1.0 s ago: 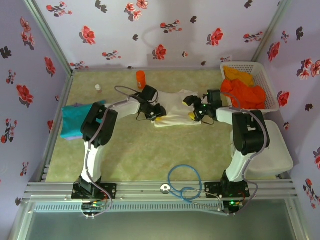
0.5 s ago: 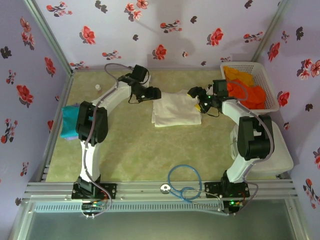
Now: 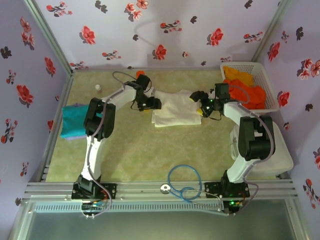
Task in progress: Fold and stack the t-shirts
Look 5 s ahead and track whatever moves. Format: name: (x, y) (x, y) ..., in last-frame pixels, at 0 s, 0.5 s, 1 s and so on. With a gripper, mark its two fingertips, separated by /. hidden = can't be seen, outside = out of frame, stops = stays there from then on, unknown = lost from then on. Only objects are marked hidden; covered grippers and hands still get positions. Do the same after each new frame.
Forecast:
folded white t-shirt: (177, 109) (177, 109) (177, 109) (177, 109) (177, 109) (152, 106) (120, 105) (100, 108) (92, 110) (89, 112) (85, 114)
robot's left gripper: (149, 110)/(159, 109) (154, 111)/(163, 109) (153, 111)/(162, 110) (155, 111)/(162, 110) (159, 111)/(159, 111) (144, 101)/(144, 101) (108, 96)/(108, 96) (93, 100)/(94, 100) (85, 101)/(85, 101) (80, 105)/(80, 105) (70, 108)/(70, 108)
robot's right gripper: (190, 99)/(197, 110) (189, 99)/(196, 110) (190, 98)/(196, 109) (190, 100)/(196, 110) (191, 100)/(197, 111) (192, 100)/(198, 110) (192, 101)/(198, 112) (191, 104)/(197, 115) (191, 105)/(197, 115) (191, 105)/(197, 116) (190, 107)/(196, 118)

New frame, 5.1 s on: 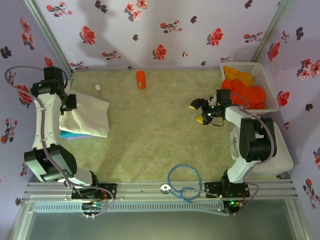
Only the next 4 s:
folded white t-shirt: (84, 115) (83, 118) (84, 121) (84, 123) (84, 121) stops
orange t-shirt: (244, 94) (244, 94) (244, 94) (244, 94) (244, 93) (243, 92) (243, 90) stops
robot's left gripper: (67, 108)/(67, 108) (62, 113)/(62, 113) (49, 109)/(66, 106) (71, 110)/(90, 105) (81, 119)/(99, 115) (86, 116)/(104, 114) (87, 111)/(104, 109) (88, 111)/(105, 109) (91, 111)/(108, 111)
robot's right gripper: (190, 107)/(196, 118) (189, 109)/(195, 119) (189, 109)/(195, 120) (195, 105)/(206, 115) (215, 110)/(231, 116) (217, 108)/(235, 112) (219, 104)/(237, 108) (217, 104)/(234, 106) (212, 108)/(228, 109)

